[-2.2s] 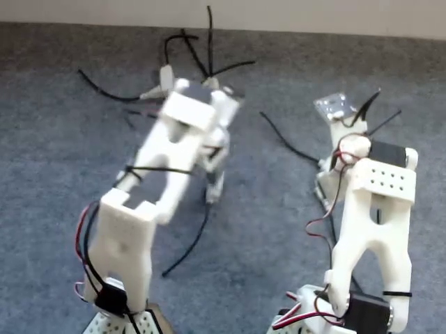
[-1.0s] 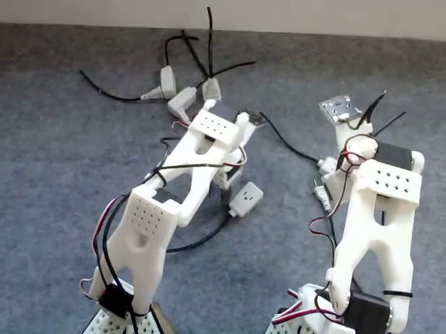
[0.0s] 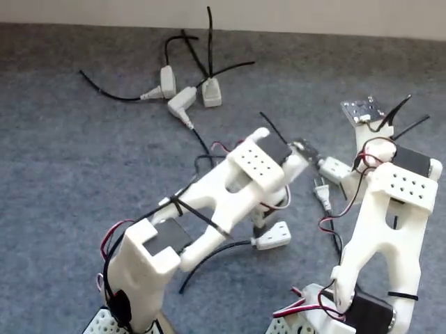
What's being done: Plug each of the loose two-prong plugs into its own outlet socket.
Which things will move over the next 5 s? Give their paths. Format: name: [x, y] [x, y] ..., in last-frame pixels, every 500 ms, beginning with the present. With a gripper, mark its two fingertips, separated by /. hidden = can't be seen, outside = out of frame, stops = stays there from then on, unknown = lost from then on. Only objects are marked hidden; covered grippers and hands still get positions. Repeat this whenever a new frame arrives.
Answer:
white outlet socket with black cord: [272, 237] [273, 238] [275, 238] [277, 237] [277, 240] [276, 238] [265, 211] [251, 174] [254, 170] stops
white two-prong plug with black cord: [358, 181] [358, 181] [358, 181] [365, 181] [367, 182] [367, 182] [367, 182] [367, 182] [367, 182] [334, 166] [301, 151]
left gripper: [253, 230]/[260, 237] [253, 232]/[261, 244] [256, 231]/[264, 246] [262, 228]/[270, 246] [266, 234]/[273, 256] [267, 235]/[274, 258] [256, 205]/[264, 219] [244, 169]/[254, 184] [245, 164]/[256, 181] [194, 171]/[215, 185] [142, 178]/[174, 188]
right gripper: [346, 200]/[360, 196] [346, 200]/[360, 196] [346, 200]/[360, 196] [354, 199]/[368, 196] [356, 199]/[370, 196] [356, 199]/[370, 196] [356, 199]/[370, 196] [356, 199]/[370, 196] [356, 199]/[370, 196] [323, 182]/[337, 177] [290, 164]/[303, 158]

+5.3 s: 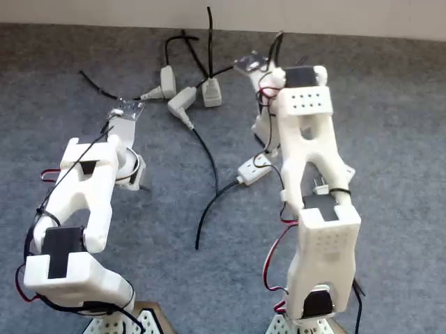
white outlet socket with black cord: [254, 170] [254, 170] [255, 170] [256, 170] [256, 168] [257, 168] [254, 167] [251, 165] [256, 161] [274, 131] [297, 89]
white two-prong plug with black cord: [281, 141] [270, 145] [268, 150] [268, 151] [268, 150] [281, 139] [274, 141] [262, 147] [262, 148] [273, 118] [285, 77]
right gripper: [270, 154]/[283, 147] [263, 158]/[275, 150] [262, 159]/[275, 152] [262, 160]/[275, 152] [261, 158]/[274, 153] [268, 147]/[279, 137] [262, 150]/[274, 140] [250, 157]/[265, 147] [251, 156]/[267, 150] [269, 131]/[285, 127] [290, 97]/[307, 94]

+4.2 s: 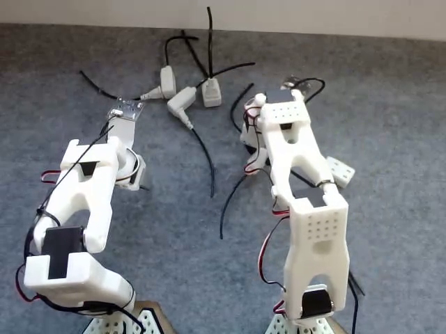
white outlet socket with black cord: [256, 160] [285, 111] [296, 84] [299, 78] stops
white two-prong plug with black cord: [263, 147] [280, 98] [281, 74] [282, 70] stops
white outlet socket with black cord: [336, 171] [336, 171] [336, 171] [336, 171] [336, 171] [336, 171] [336, 171] [336, 171] [340, 167] [322, 161] [286, 154]
left gripper: [111, 182]/[150, 191] [111, 182]/[150, 191] [112, 181]/[150, 189] [113, 181]/[151, 187] [94, 157]/[127, 159] [17, 136]/[54, 131] [24, 161]/[62, 158] [40, 186]/[77, 184] [40, 186]/[77, 184] [43, 189]/[81, 186] [46, 193]/[84, 191]
right gripper: [252, 154]/[268, 150] [280, 115]/[296, 112] [289, 91]/[307, 88] [301, 81]/[320, 80] [351, 64]/[369, 65] [373, 80]/[394, 83] [376, 104]/[400, 99] [328, 165]/[351, 150] [331, 171]/[348, 157] [312, 166]/[328, 155] [274, 151]/[292, 145]

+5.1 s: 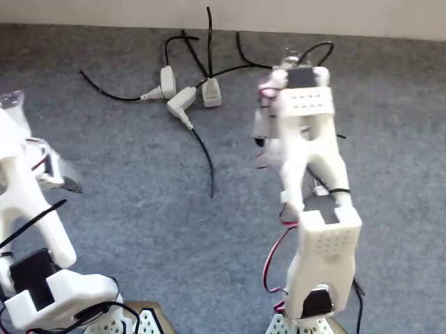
white outlet socket with black cord: [277, 152] [203, 191] [199, 189] stops
white two-prong plug with black cord: [323, 196] [323, 196] [323, 196] [323, 196] [323, 196] [323, 196] [323, 196] [296, 178] [200, 167] [132, 176] [118, 175]
left gripper: [45, 194]/[83, 193] [10, 209]/[46, 200] [10, 209]/[45, 200] [10, 209]/[45, 200] [18, 208]/[54, 199] [23, 207]/[59, 200] [26, 211]/[63, 204] [13, 215]/[48, 206] outside outside [15, 224]/[26, 209]
right gripper: [262, 146]/[282, 143] [193, 188]/[210, 189] [188, 184]/[212, 188] [216, 140]/[238, 137] [282, 178]/[306, 170] [314, 216]/[336, 202] [315, 208]/[332, 199] [288, 184]/[304, 177] [193, 172]/[208, 162] [127, 182]/[139, 171] [118, 164]/[136, 151]

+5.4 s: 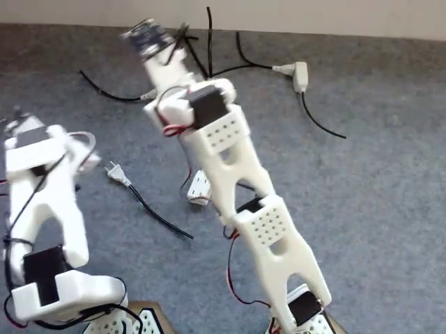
white two-prong plug with black cord: [118, 175] [118, 175] [118, 175] [119, 173] [117, 171] [108, 169] [108, 169] [108, 169] [108, 169] [105, 127] [102, 78]
left gripper: [75, 189]/[99, 164] [92, 191]/[121, 173] [103, 189]/[132, 173] [110, 182]/[131, 174] [113, 174]/[126, 174] [100, 173]/[122, 172] [93, 174]/[129, 170] [87, 173]/[124, 167] [90, 172]/[118, 165] [95, 130]/[111, 126] [92, 80]/[111, 77]
right gripper: [164, 124]/[184, 113] [176, 120]/[195, 109] [176, 120]/[196, 109] [188, 114]/[209, 105] [198, 109]/[219, 101] [198, 109]/[219, 101] [198, 109]/[219, 101] [198, 112]/[219, 104] [198, 117]/[219, 109] [225, 95]/[247, 89] [259, 69]/[283, 64]

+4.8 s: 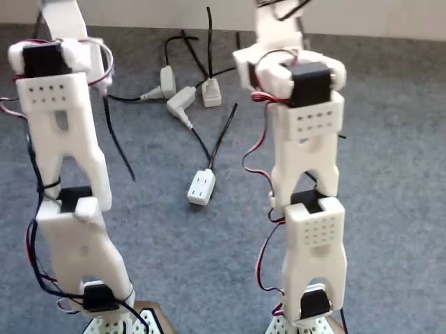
white two-prong plug with black cord: [101, 81] [103, 73] [105, 66] [119, 68] [170, 101] hidden [180, 106] [179, 110] [178, 113] [174, 125] hidden
left gripper: [93, 83]/[109, 81] [92, 75]/[113, 71] [92, 67]/[118, 61] [104, 69]/[135, 63] [158, 104]/[189, 103] [169, 111]/[195, 114] [174, 107]/[195, 112] [171, 109]/[192, 112] [169, 111]/[189, 113] [166, 123]/[184, 126] [190, 156]/[205, 160]
right gripper: [255, 71]/[279, 66] [266, 66]/[290, 61] [277, 60]/[301, 56] [280, 50]/[304, 47] [235, 41]/[258, 39] [156, 103]/[184, 95] [181, 110]/[202, 101] [233, 106]/[256, 97] [286, 101]/[311, 94] [318, 154]/[341, 150] [307, 184]/[330, 180]

